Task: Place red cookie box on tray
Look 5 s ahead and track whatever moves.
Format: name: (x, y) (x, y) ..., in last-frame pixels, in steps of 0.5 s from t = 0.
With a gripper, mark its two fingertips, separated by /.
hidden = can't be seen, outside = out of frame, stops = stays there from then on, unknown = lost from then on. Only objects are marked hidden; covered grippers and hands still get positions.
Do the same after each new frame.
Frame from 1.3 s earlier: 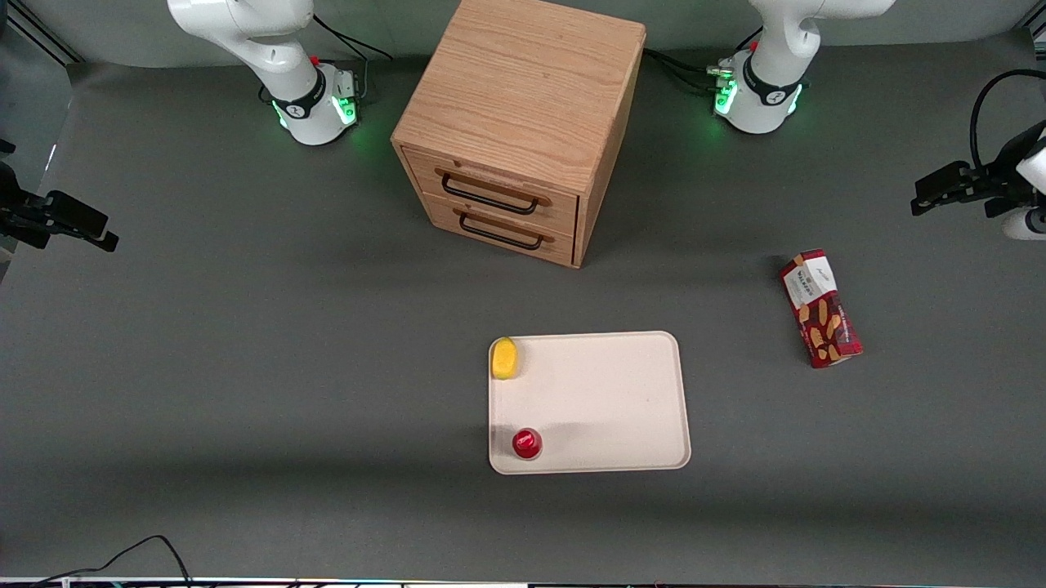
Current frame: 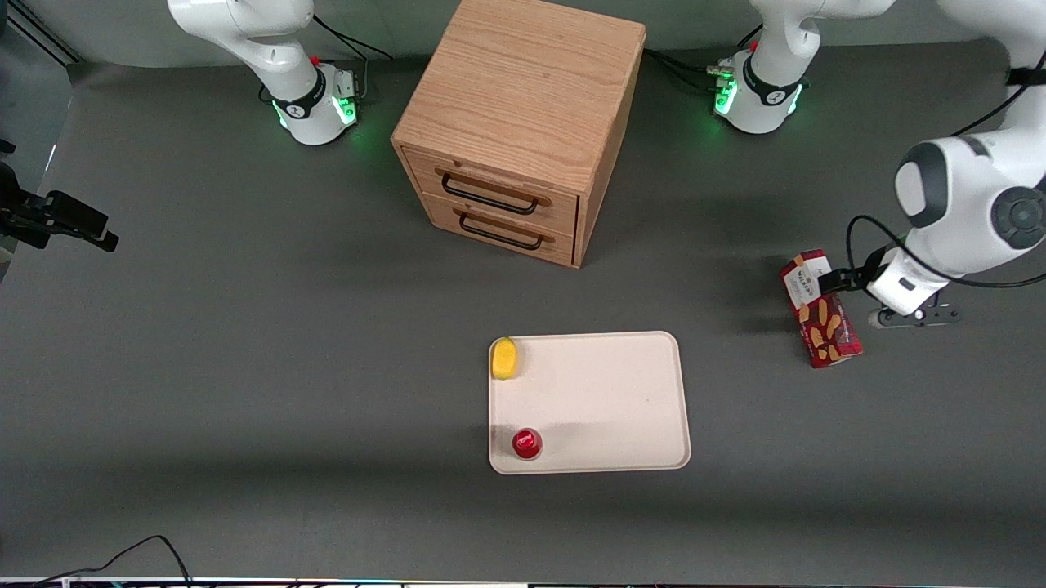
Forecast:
red cookie box: (820, 309) (820, 309) (821, 307) (831, 266) (773, 263) (652, 348) (642, 377) (637, 385) stops
gripper: (826, 289)/(874, 286) (808, 312)/(847, 306) (821, 311)/(827, 310) (825, 271)/(830, 270) (775, 265)/(781, 264) (651, 352)/(655, 350) (642, 379)/(647, 377) (638, 388)/(642, 387) (640, 377)/(675, 359) (701, 308)/(761, 293) (865, 230)/(933, 230)

